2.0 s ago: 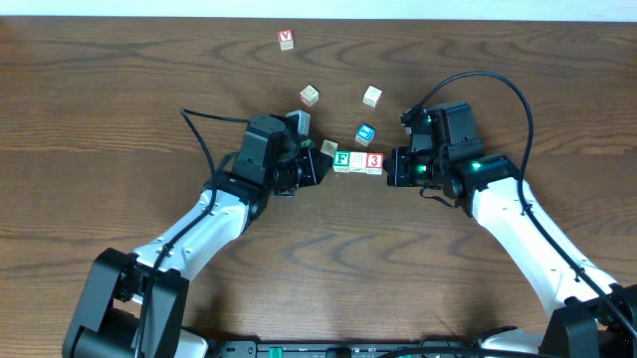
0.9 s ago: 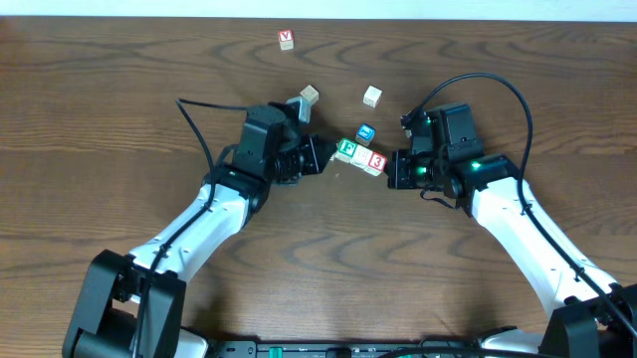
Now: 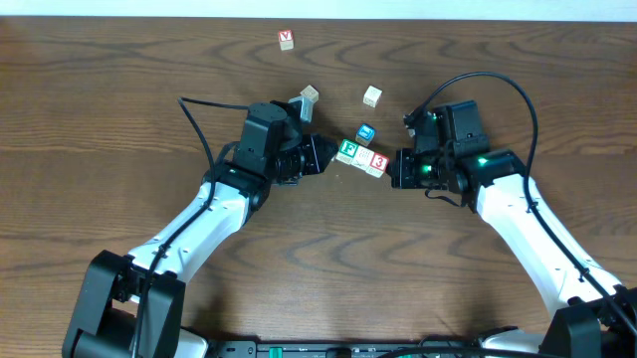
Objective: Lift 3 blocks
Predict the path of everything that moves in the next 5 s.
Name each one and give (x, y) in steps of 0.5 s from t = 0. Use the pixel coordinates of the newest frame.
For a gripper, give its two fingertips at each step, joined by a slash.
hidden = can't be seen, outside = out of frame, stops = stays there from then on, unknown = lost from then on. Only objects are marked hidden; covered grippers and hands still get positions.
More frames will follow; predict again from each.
green F block: (347, 151) (348, 152) (350, 153) (349, 153) (349, 154) (349, 156) (350, 158) (350, 161) (351, 166) stops
white letter block: (362, 158) (364, 156) (366, 156) (366, 155) (366, 155) (366, 156) (367, 158) (367, 162) (368, 166) stops
robot's left gripper: (338, 147)/(339, 147) (338, 149)/(340, 149) (340, 150)/(341, 150) (340, 151)/(341, 151) (340, 151)/(341, 151) (340, 151)/(341, 151) (341, 156)/(342, 156) (342, 158)/(343, 158) (341, 164)/(342, 163) (344, 166)/(345, 166) (341, 169)/(343, 169)

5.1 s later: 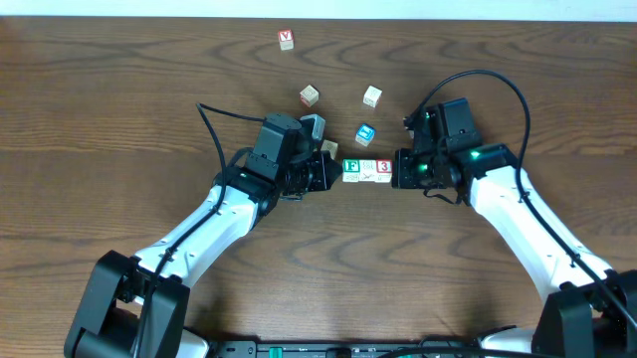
green F block: (350, 170) (351, 171) (351, 176) (350, 176) (349, 177) (348, 178) (348, 179) (349, 181) (349, 184) (347, 186) (344, 193)
white letter block: (367, 170) (367, 172) (367, 174) (366, 175) (365, 176) (364, 177) (364, 178) (364, 180) (364, 182) (361, 184) (358, 190)
red 3 block: (383, 171) (383, 172) (383, 173) (382, 173) (381, 176) (380, 177) (379, 178) (379, 179) (379, 180) (376, 182) (372, 188)
robot's left gripper: (341, 169)/(343, 169) (341, 170)/(342, 170) (342, 175)/(343, 175) (342, 175)/(343, 175) (340, 176)/(341, 176) (339, 179)/(341, 178) (339, 180)/(341, 180) (339, 180)/(340, 180) (341, 182)/(342, 182) (338, 189)/(339, 189) (336, 191)/(337, 191)
robot's right gripper: (390, 170)/(390, 170) (390, 171)/(390, 171) (391, 171)/(391, 171) (389, 172)/(389, 172) (387, 175)/(387, 175) (387, 175)/(387, 175) (387, 175)/(387, 175) (385, 179)/(385, 179) (387, 178)/(387, 178) (383, 179)/(383, 179) (381, 186)/(381, 186)

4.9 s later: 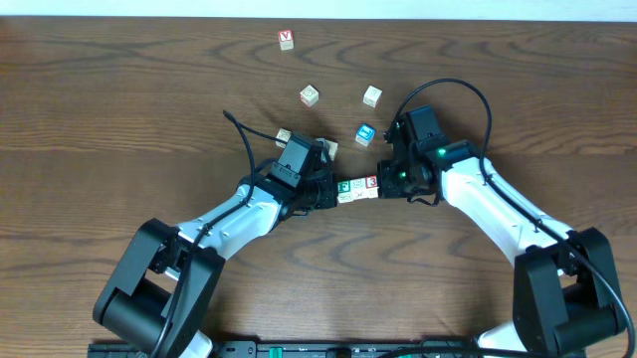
green F block: (344, 192) (344, 195) (347, 198) (347, 204) stops
white letter block: (358, 189) (357, 193) (362, 198) (362, 202) stops
red 3 block: (372, 187) (371, 191) (376, 198) stops
robot's left gripper: (336, 192)/(337, 192) (336, 196)/(337, 196) (339, 200)/(340, 200) (337, 207)/(339, 207) (337, 207)/(338, 207) (311, 166)/(314, 165) (270, 136)/(299, 131) (268, 135)/(298, 131) (229, 96)/(266, 93) (165, 179)/(201, 171) (159, 197)/(192, 189)
robot's right gripper: (381, 184)/(381, 184) (380, 189)/(380, 189) (385, 197)/(385, 197) (385, 200)/(385, 200) (390, 201)/(392, 200) (387, 162)/(401, 160) (391, 139)/(437, 136) stops

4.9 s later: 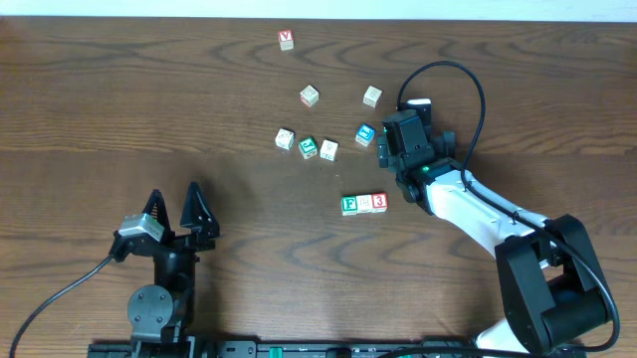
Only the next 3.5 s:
robot's left gripper: (158, 193)/(192, 185) (163, 210)/(194, 198) stops
robot's right gripper: (393, 139)/(440, 136) (393, 139)/(440, 136) (393, 139)/(440, 136) (391, 141)/(441, 137) (449, 171)/(505, 177) (494, 195)/(548, 209) (484, 201)/(537, 213) (483, 201)/(535, 212)

